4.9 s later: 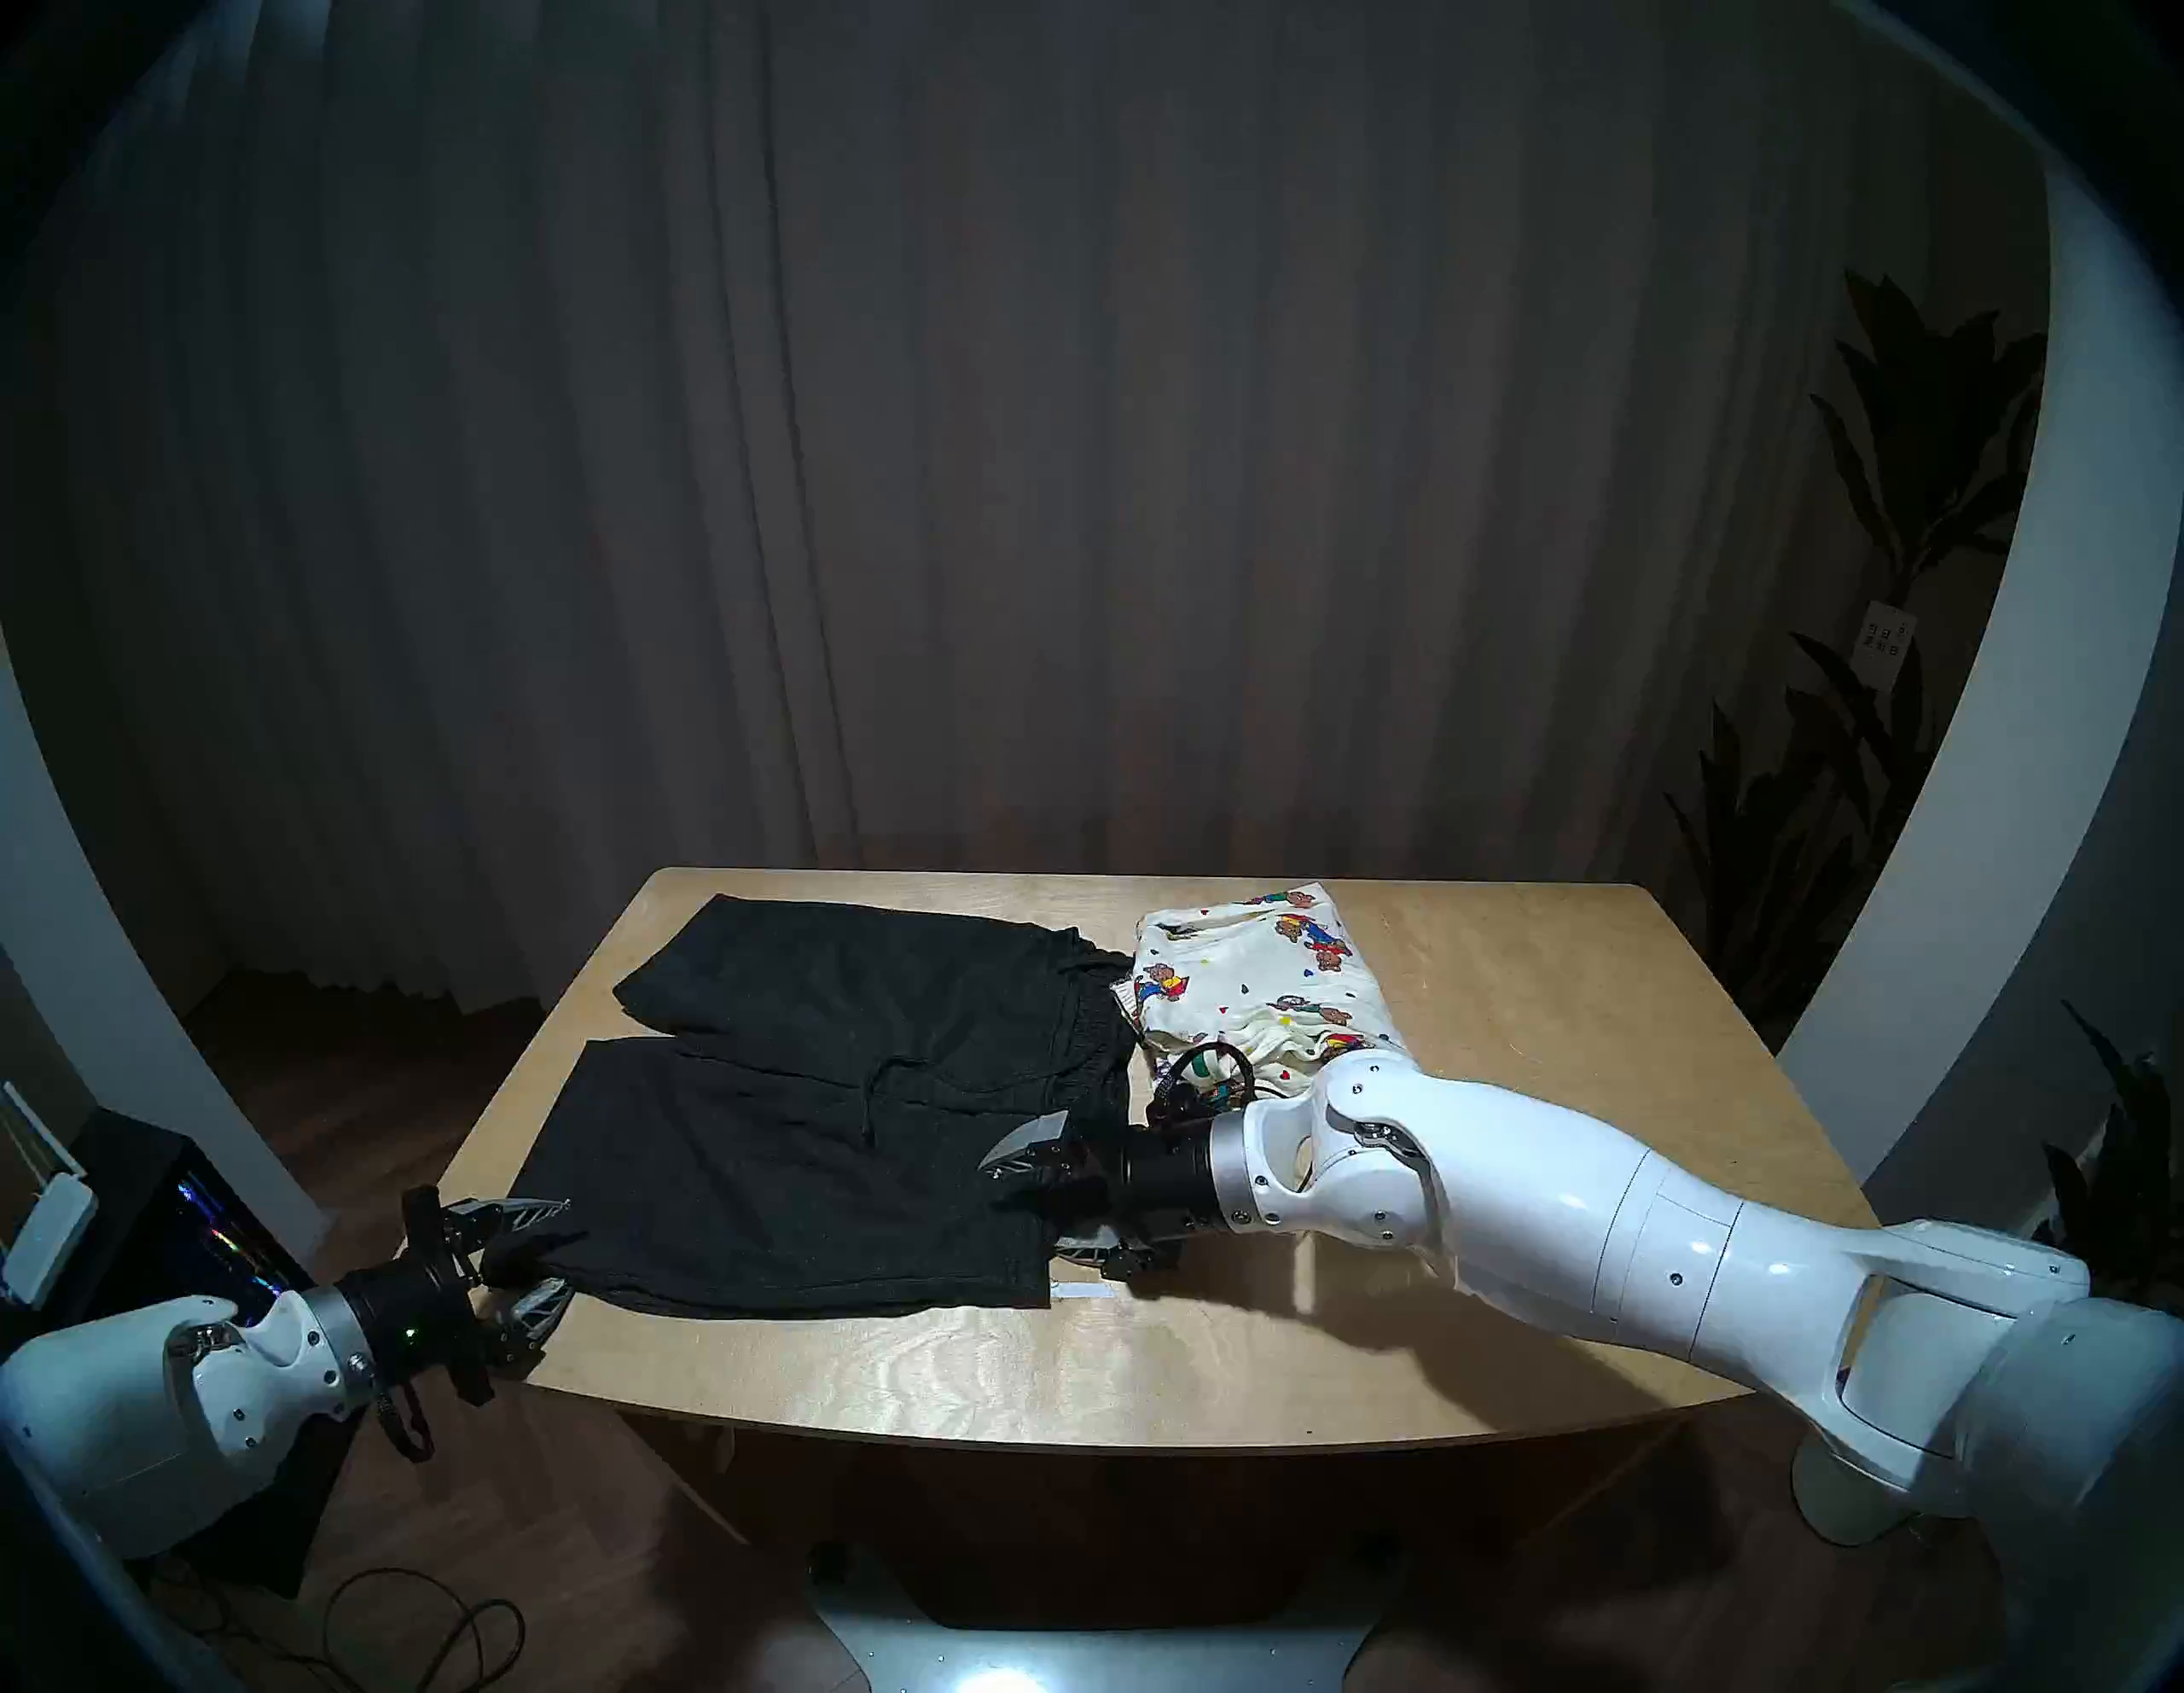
black shorts: (840, 1116) (840, 1116) (840, 1116) (840, 1114) (840, 1110) (853, 1079) (863, 1041) (863, 1021) stops
robot's left gripper: (584, 1280)/(569, 1211) (578, 1292)/(569, 1236) (571, 1268)/(563, 1215) (561, 1272)/(556, 1230) (552, 1246)/(552, 1242) (584, 1139)/(583, 1136) (604, 1077)/(604, 1074) (595, 1037)/(595, 1034) (575, 985)/(575, 982) (591, 957)/(591, 954) (605, 953)/(605, 950)
robot's right gripper: (1021, 1237)/(979, 1172) (1022, 1237)/(987, 1182) (1021, 1237)/(986, 1181) (1019, 1237)/(984, 1181) (1009, 1222)/(994, 1199) (1017, 1178)/(1016, 1175) (1052, 1096)/(1051, 1094) (1059, 1022)/(1058, 1019) (1051, 979)/(1050, 976) (1057, 967)/(1056, 964) (1062, 950)/(1061, 947)

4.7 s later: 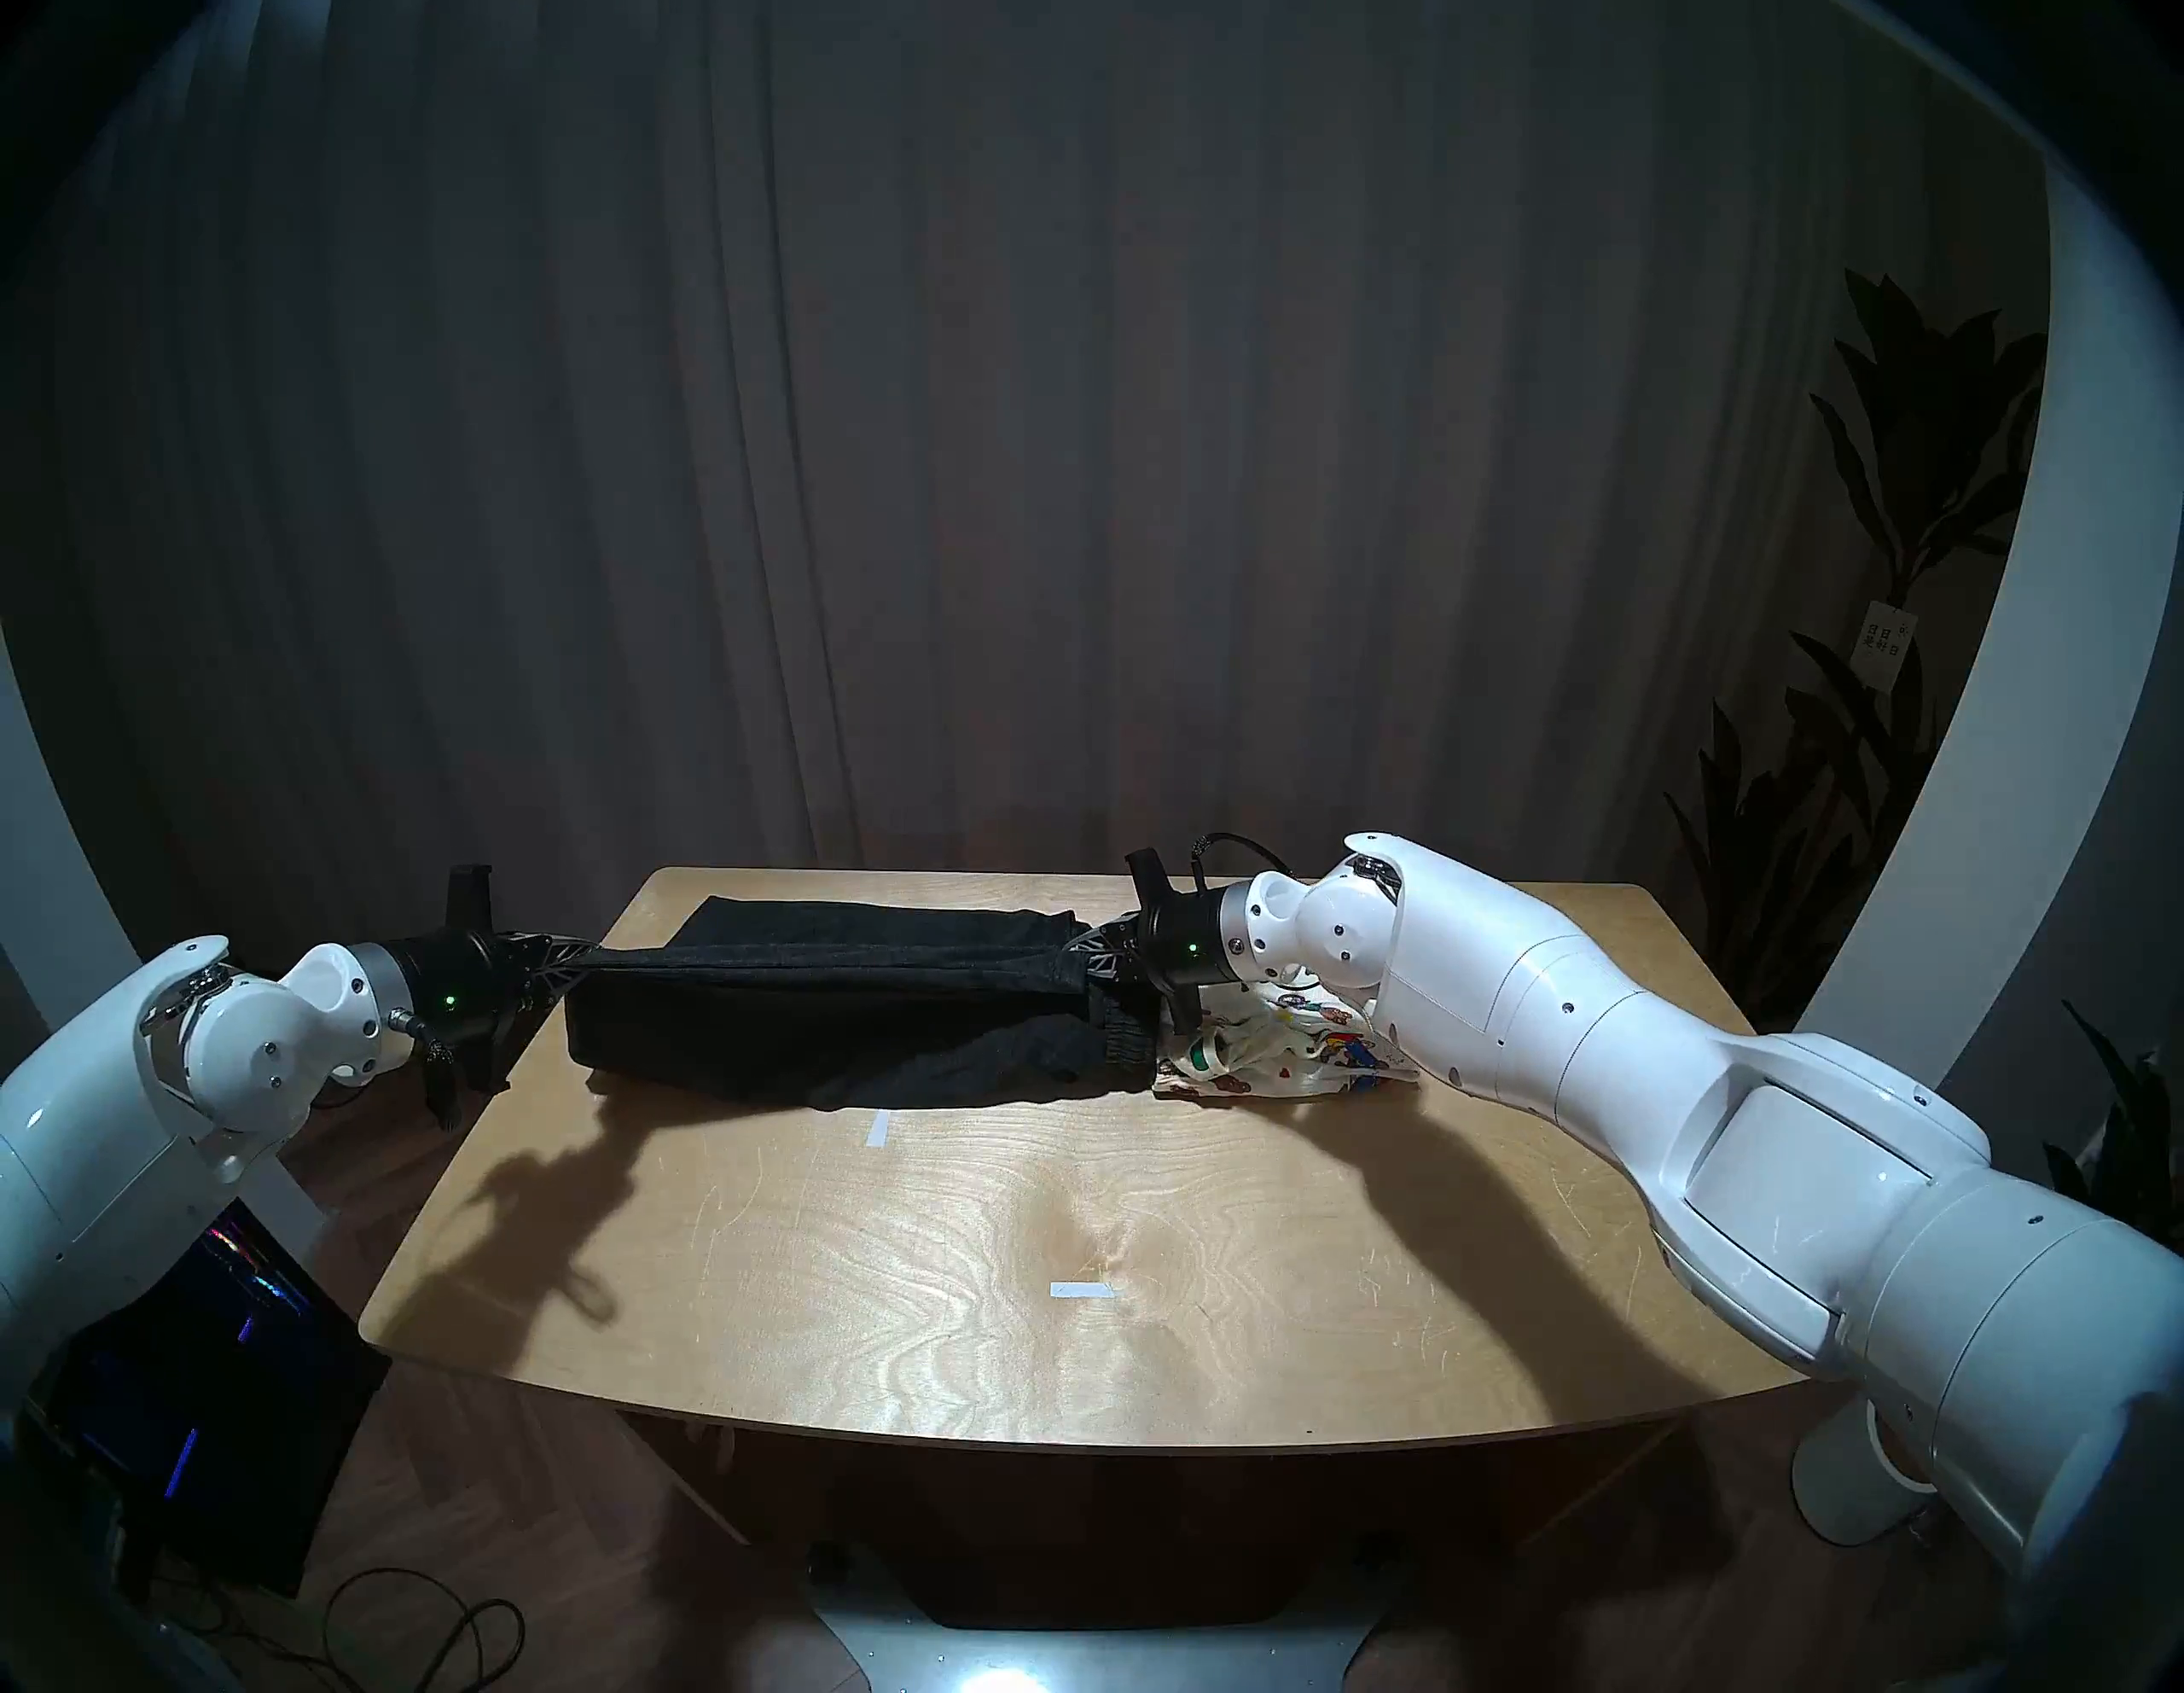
human hand: outside outside outside outside outside outside outside (1918, 106)/(1921, 55) (1893, 116)/(1905, 57) (1842, 127)/(1855, 33) (1809, 138)/(1819, 27)
robot's left gripper: (601, 954)/(601, 951) (604, 953)/(604, 950) (604, 957)/(604, 954) (615, 956)/(615, 953) (646, 948)/(645, 946) (670, 941)/(669, 938) (668, 930)/(667, 927) (668, 913)/(667, 911) (685, 891)/(684, 888) (699, 883)/(698, 880) (711, 894)/(699, 868)

